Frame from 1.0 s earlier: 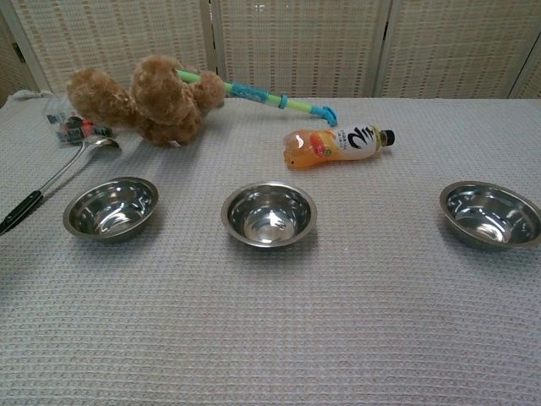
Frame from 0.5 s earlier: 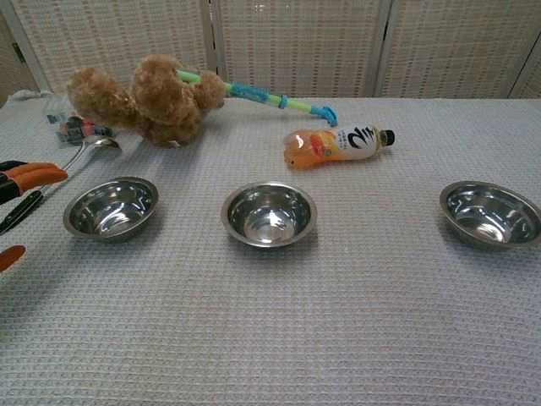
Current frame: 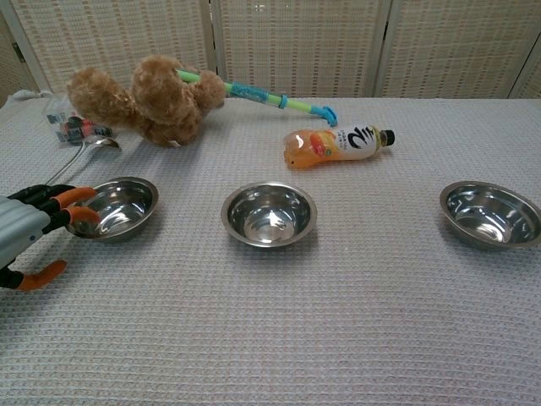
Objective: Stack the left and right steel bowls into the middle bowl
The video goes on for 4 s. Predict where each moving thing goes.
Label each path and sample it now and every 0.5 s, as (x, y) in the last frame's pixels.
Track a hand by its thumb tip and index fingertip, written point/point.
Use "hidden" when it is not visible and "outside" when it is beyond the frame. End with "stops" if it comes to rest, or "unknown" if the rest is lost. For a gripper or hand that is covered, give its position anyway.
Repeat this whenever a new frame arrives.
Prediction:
steel bowl: (112, 210) (121, 200) (188, 188) (272, 211) stops
steel bowl: (491, 216) (491, 216) (491, 216) (491, 216) (491, 216) (485, 214) (456, 206) (343, 182) (272, 200)
left robot hand: (65, 263)/(99, 219) (103, 236)/(106, 226) (172, 222)/(176, 212) (246, 238)/(263, 215) (192, 247)/(239, 173) (69, 243)/(111, 171) (46, 228)/(85, 156) (22, 211)/(56, 138) (0, 201)/(29, 124)
right robot hand: outside outside outside outside outside (532, 244)/(503, 210) (487, 223)/(480, 212) (374, 195)/(369, 189) (299, 212)/(295, 202)

